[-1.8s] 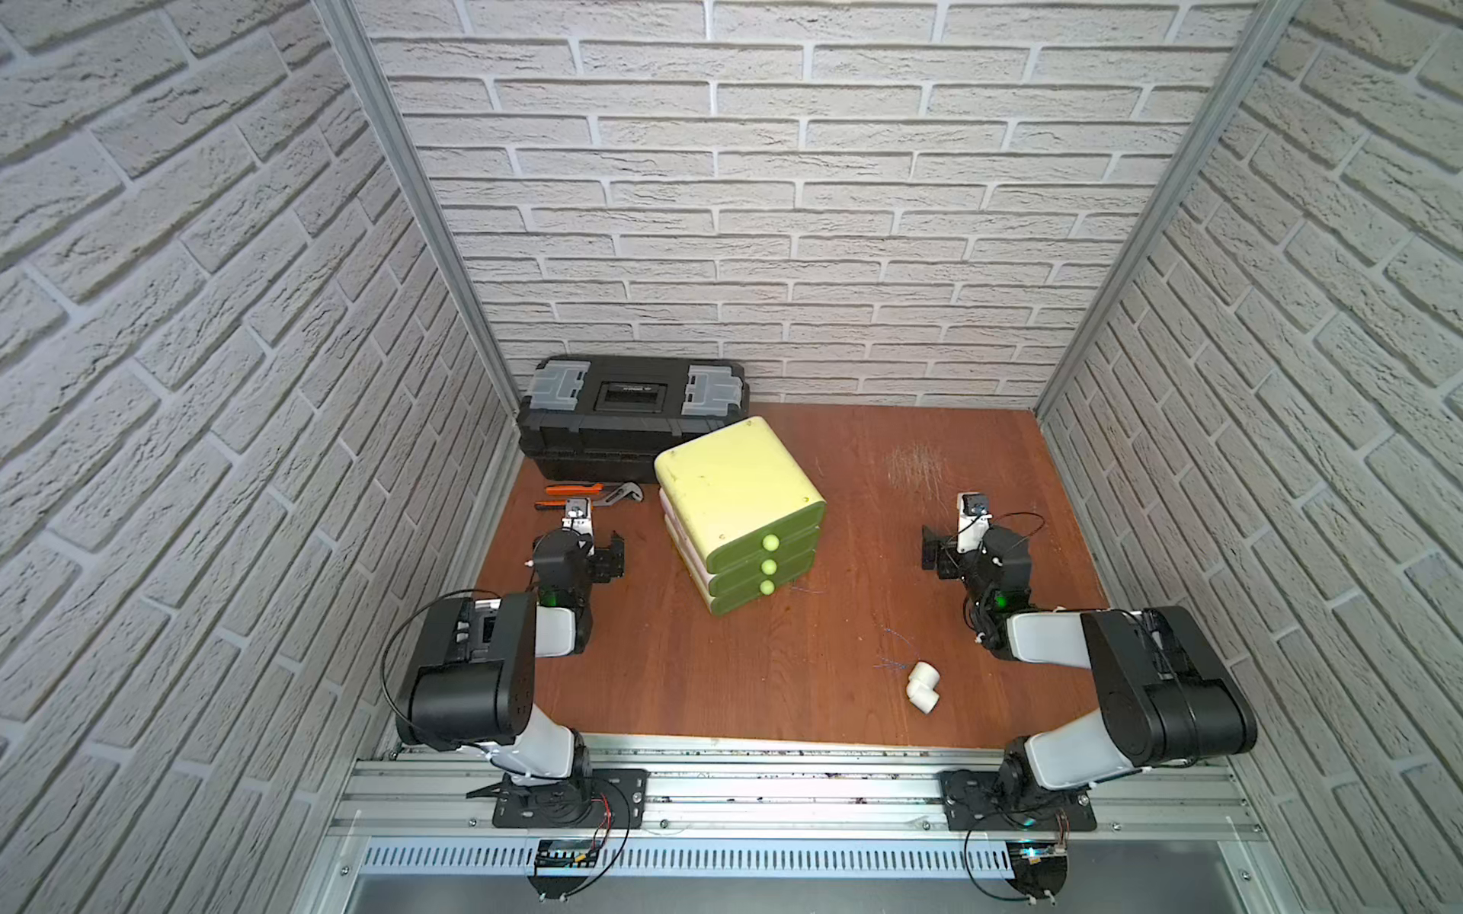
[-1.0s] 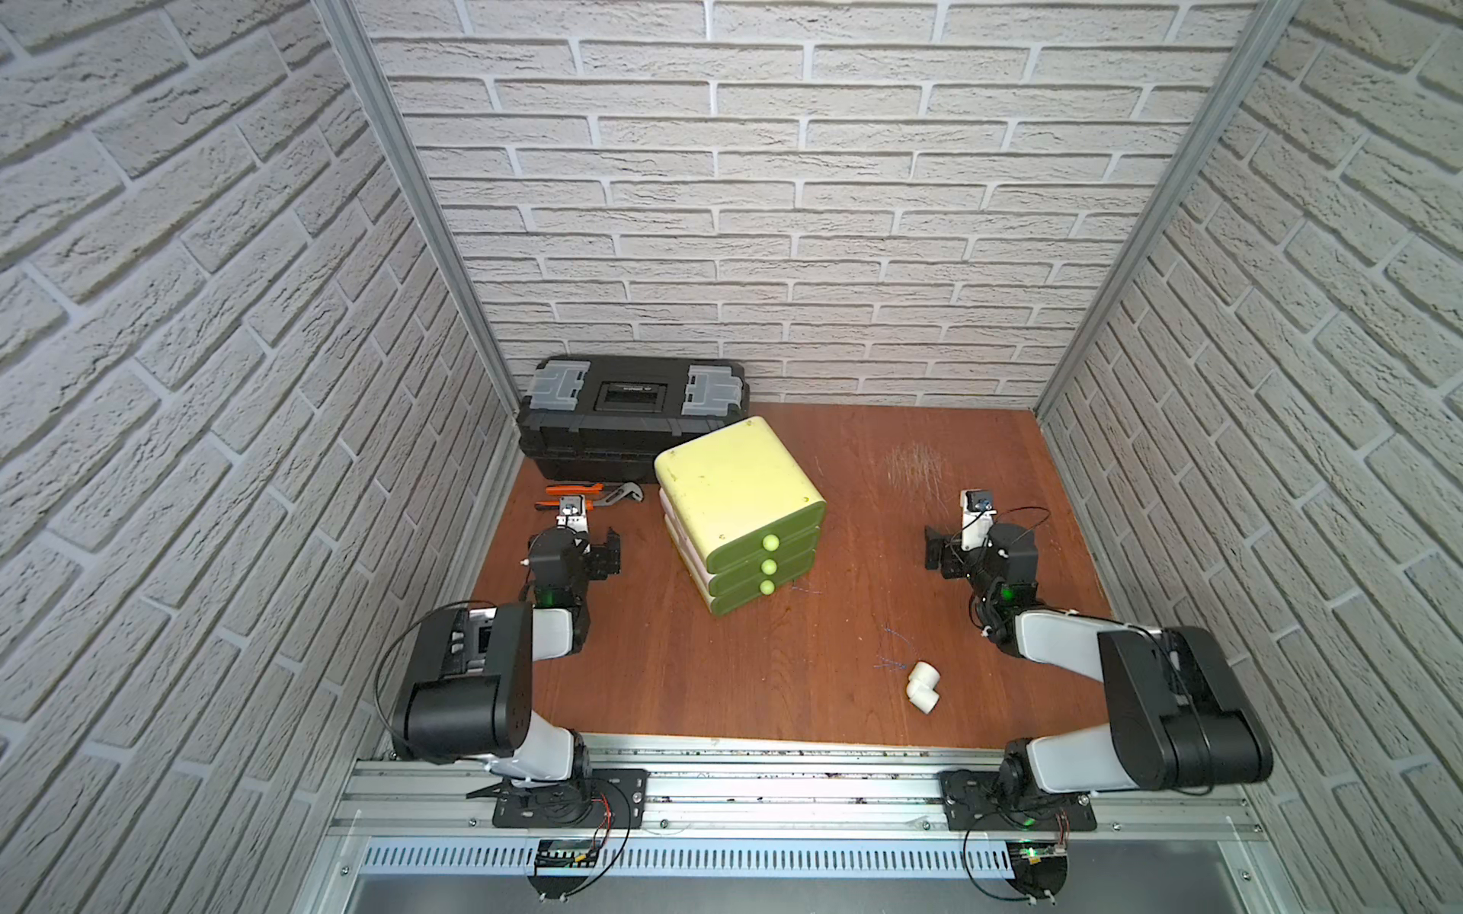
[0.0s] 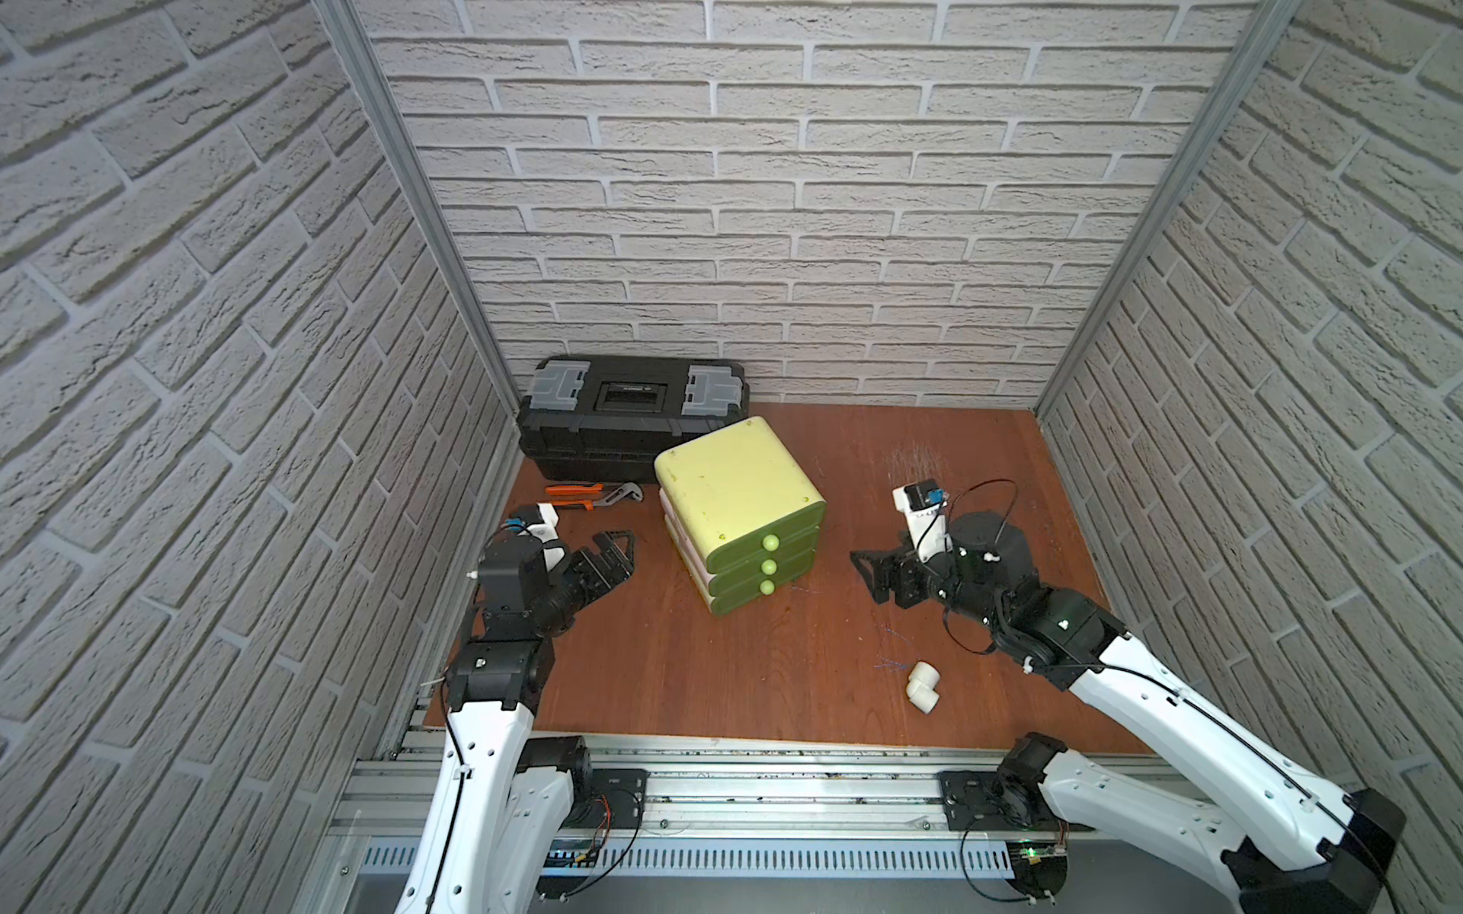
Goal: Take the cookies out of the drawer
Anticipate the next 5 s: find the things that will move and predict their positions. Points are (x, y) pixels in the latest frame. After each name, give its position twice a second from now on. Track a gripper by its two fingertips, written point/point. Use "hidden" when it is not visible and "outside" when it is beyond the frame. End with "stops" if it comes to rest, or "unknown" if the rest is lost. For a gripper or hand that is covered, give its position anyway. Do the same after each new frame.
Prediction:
green drawer with knob: (743, 505) (743, 505) (743, 505) (745, 502) (745, 500) (745, 500) (745, 500) (749, 504) (769, 521) (788, 538) (799, 547)
green cookie packet: hidden hidden hidden hidden hidden hidden hidden hidden (753, 543) (771, 558) (784, 566)
left gripper: (631, 535)/(599, 537) (686, 555)/(651, 551) (706, 560)/(670, 558) (710, 542)/(671, 541) (712, 529)/(673, 529) (713, 523)/(674, 524) (714, 519)/(675, 521) (716, 516)/(677, 518) (718, 512)/(679, 515) (725, 508)/(686, 510) (729, 505)/(690, 507)
right gripper: (850, 555)/(905, 542) (791, 640)/(839, 608) (777, 640)/(823, 608) (771, 589)/(815, 565) (764, 558)/(802, 540) (763, 547)/(791, 535) (765, 544)/(787, 535) (774, 549)/(789, 539) (801, 573)/(815, 561) (824, 590)/(838, 578) (838, 599)/(852, 588)

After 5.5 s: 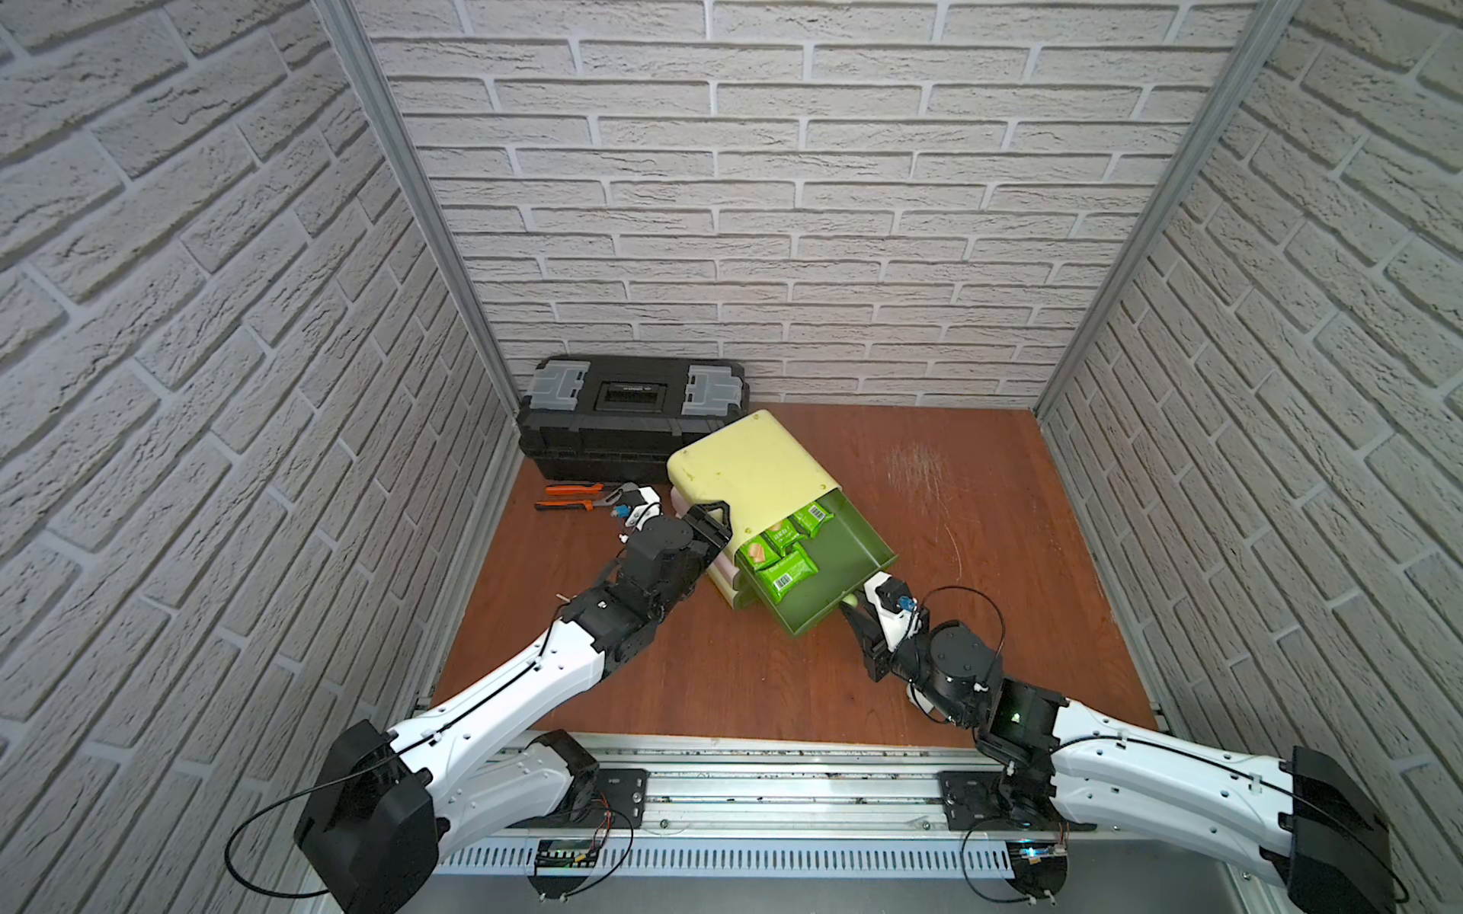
green cookie packet: (789, 571) (789, 571) (789, 571) (789, 571) (789, 571) (789, 571) (789, 571) hidden hidden (786, 567) (808, 547)
left gripper: (729, 505)/(690, 507) (727, 502)/(689, 505) (715, 505)/(677, 512) (700, 523)/(661, 533) (687, 534)/(649, 544) (678, 537)/(640, 544) (675, 537)/(636, 544) (674, 537)/(636, 544) (674, 537)/(636, 544) (674, 537)/(636, 544) (680, 528)/(641, 532)
right gripper: (841, 606)/(857, 594) (849, 613)/(887, 589) (853, 598)/(891, 574) (815, 590)/(834, 561) (800, 599)/(798, 562) (798, 599)/(786, 562) (798, 597)/(784, 562) (796, 593)/(786, 565) (795, 590)/(786, 567) (802, 583)/(793, 560) (816, 563)/(819, 541)

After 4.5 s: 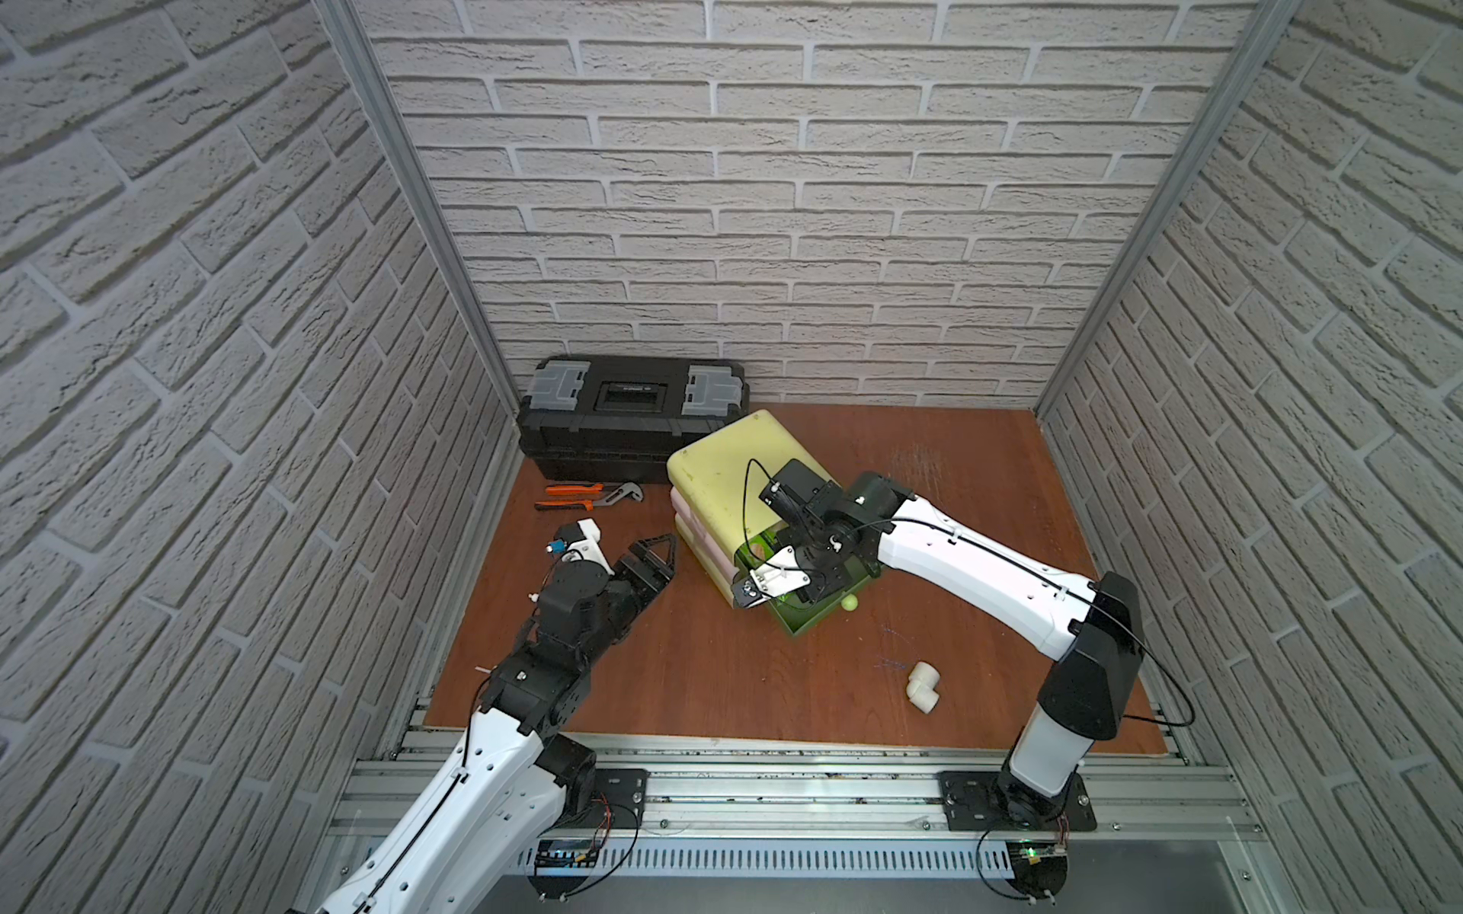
green cookie packet: (786, 567) (809, 545) (862, 537) (953, 547) (950, 562) (947, 577) stops
left gripper: (674, 537)/(636, 544) (680, 527)/(641, 531) (687, 516)/(648, 519) (695, 505)/(656, 509) (702, 507)/(664, 508) stops
right gripper: (802, 583)/(793, 560) (817, 561)/(820, 540) (859, 546)/(876, 531) (937, 542)/(967, 538) (935, 556)/(965, 552) (933, 569)/(963, 566) (933, 547)/(978, 544) (867, 510)/(904, 499) (823, 534)/(855, 516) (807, 534)/(838, 516) (798, 530)/(826, 512)

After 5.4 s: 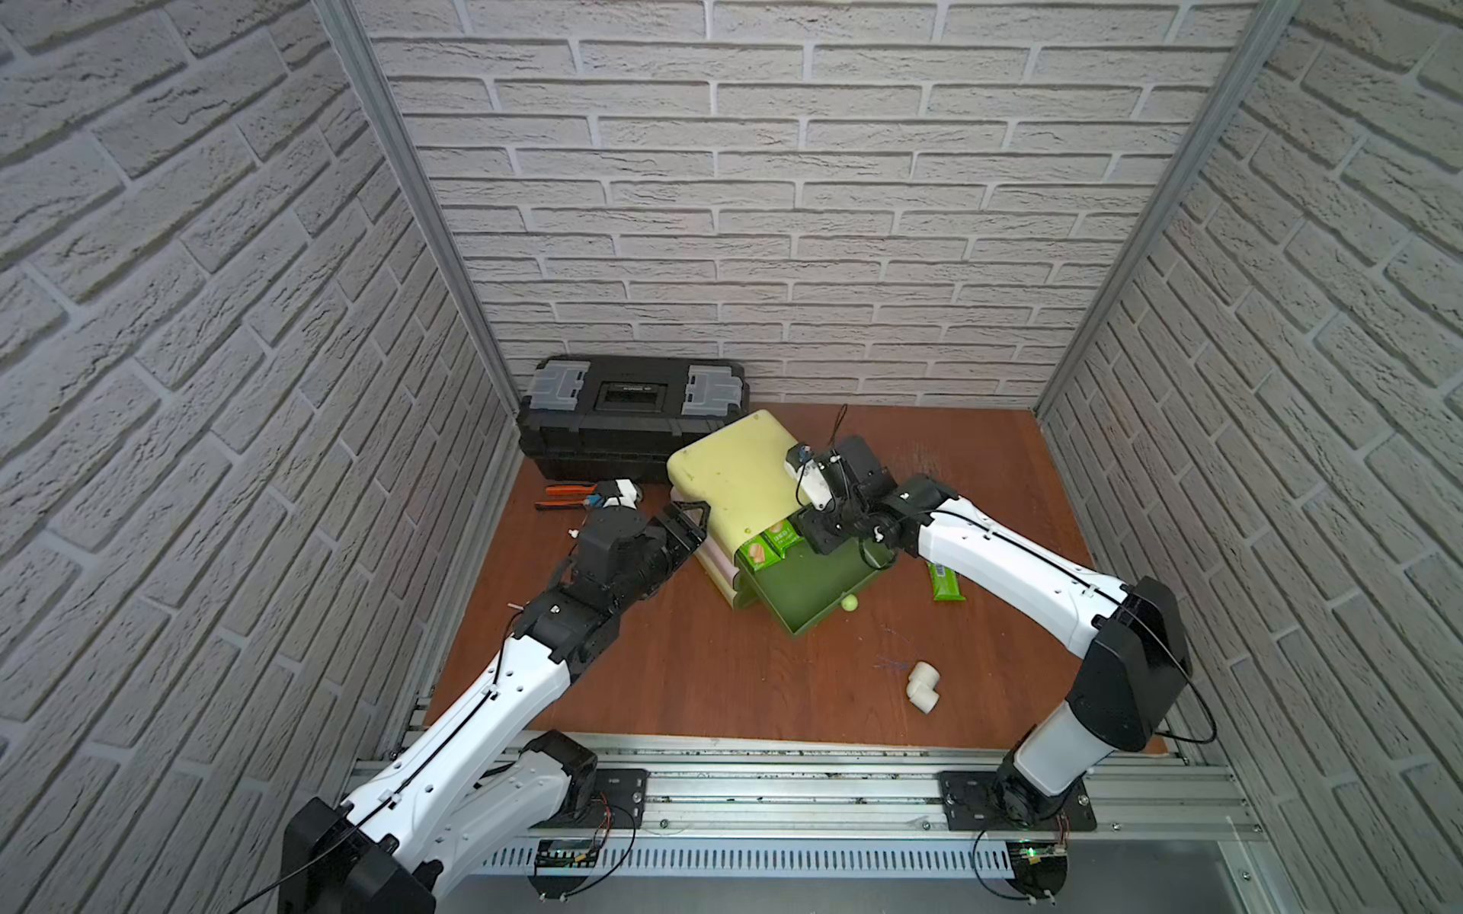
green cookie packet: hidden (812, 526) (837, 560) (841, 562) (844, 564) (848, 564) (858, 545) (885, 536) (915, 566) (909, 580) (910, 585)
right gripper: (798, 528)/(823, 512) (807, 542)/(832, 526) (818, 555)/(846, 539) (823, 569)/(857, 551) (827, 571)/(857, 553) (833, 568)/(859, 552) (843, 545)/(870, 531) (873, 531)/(899, 522) (901, 557)/(929, 553) (892, 569)/(928, 565) (873, 563)/(911, 553)

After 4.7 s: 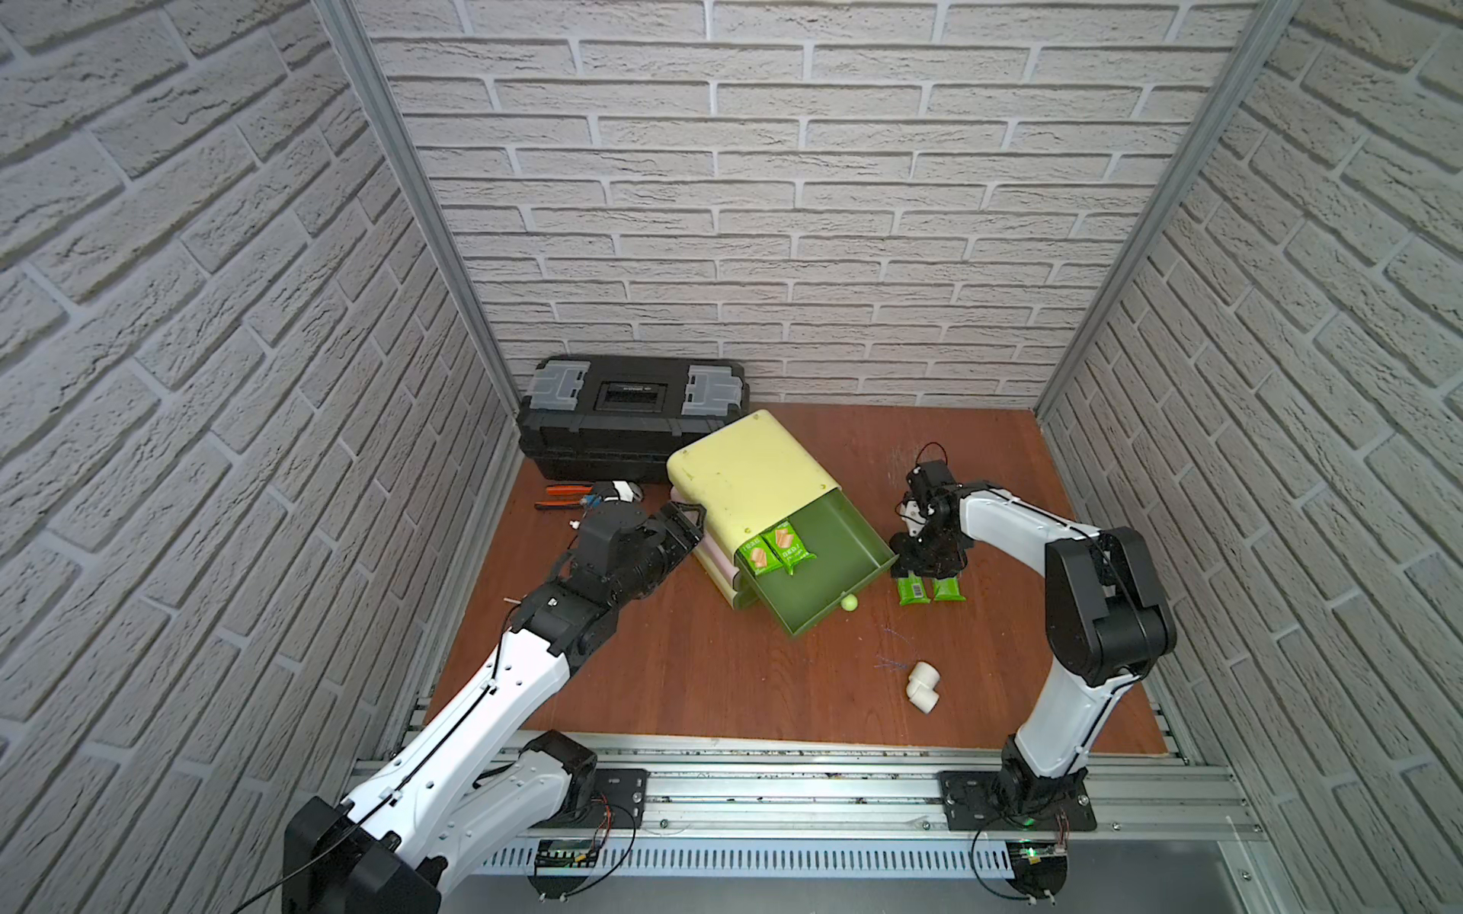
green cookie packet: (786, 544) (786, 544) (786, 544) (786, 544) (786, 544) (792, 542) (800, 539) (891, 519) (973, 551) (988, 567) (983, 575)
right gripper: (892, 574)/(930, 569) (864, 558)/(901, 546) (836, 552)/(871, 536) (810, 556)/(841, 540) (784, 559)/(810, 543) (785, 557)/(809, 541) (795, 553)/(818, 537) (887, 534)/(912, 522) (959, 554)/(988, 550) (972, 565)/(1001, 563) (954, 542)/(993, 538)

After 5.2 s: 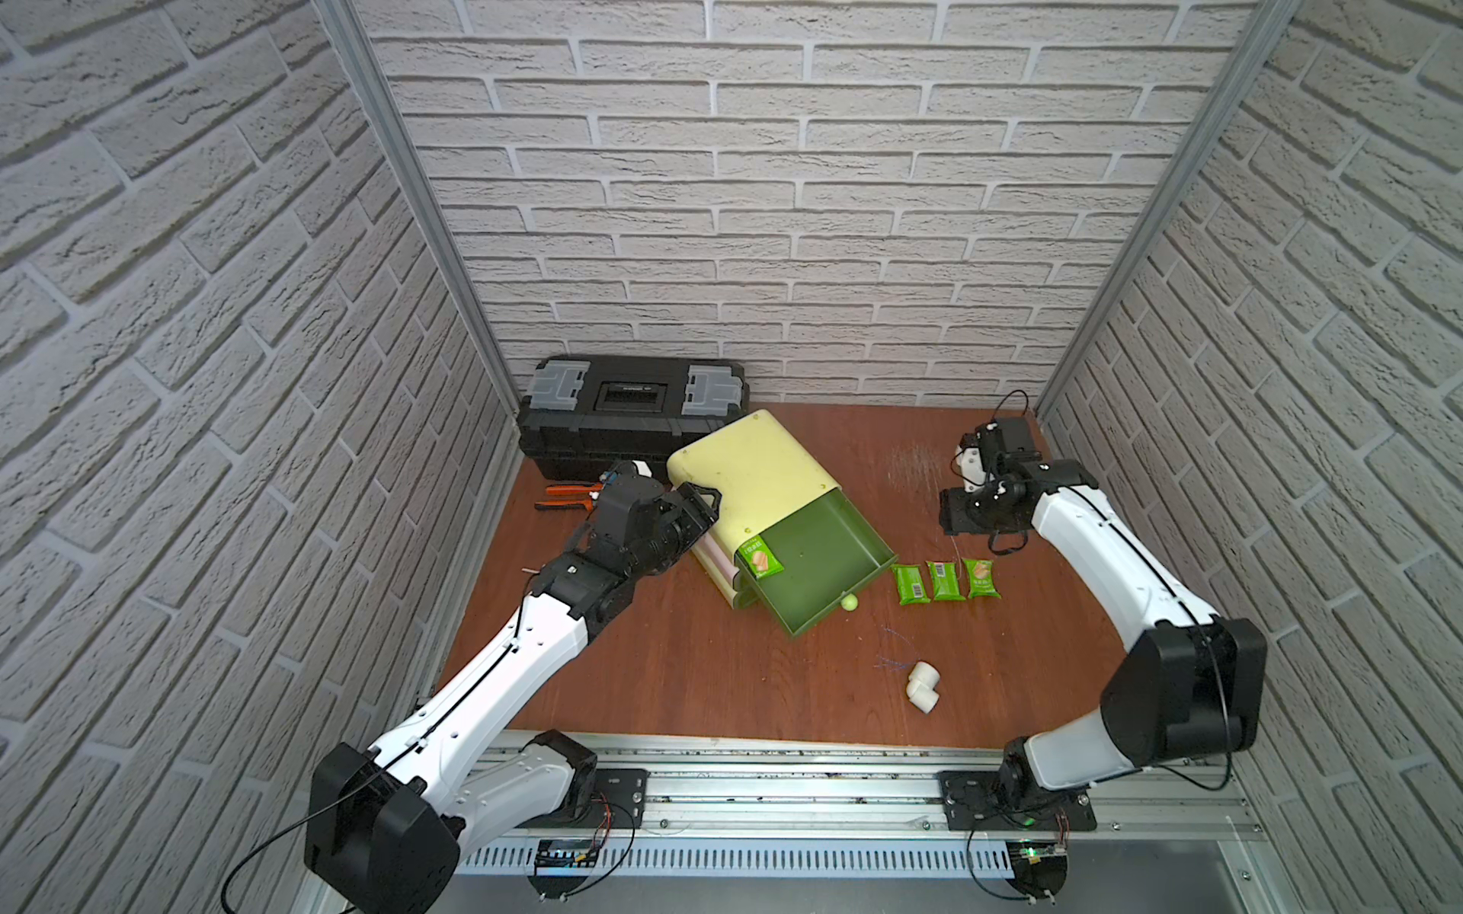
green cookie packet: (759, 555) (759, 555) (759, 555) (759, 555) (765, 558) (770, 560) (770, 560) (770, 561) (770, 566) (779, 562) (790, 555)
right gripper: (944, 528)/(988, 523) (825, 555)/(857, 537) (764, 574)/(791, 553) (754, 571)/(778, 552) (766, 572)/(790, 553) (779, 574)/(801, 552) (784, 580)/(795, 549) (784, 587)/(783, 551) (784, 583)/(780, 555) (791, 578)/(790, 551) (800, 571)/(802, 546)

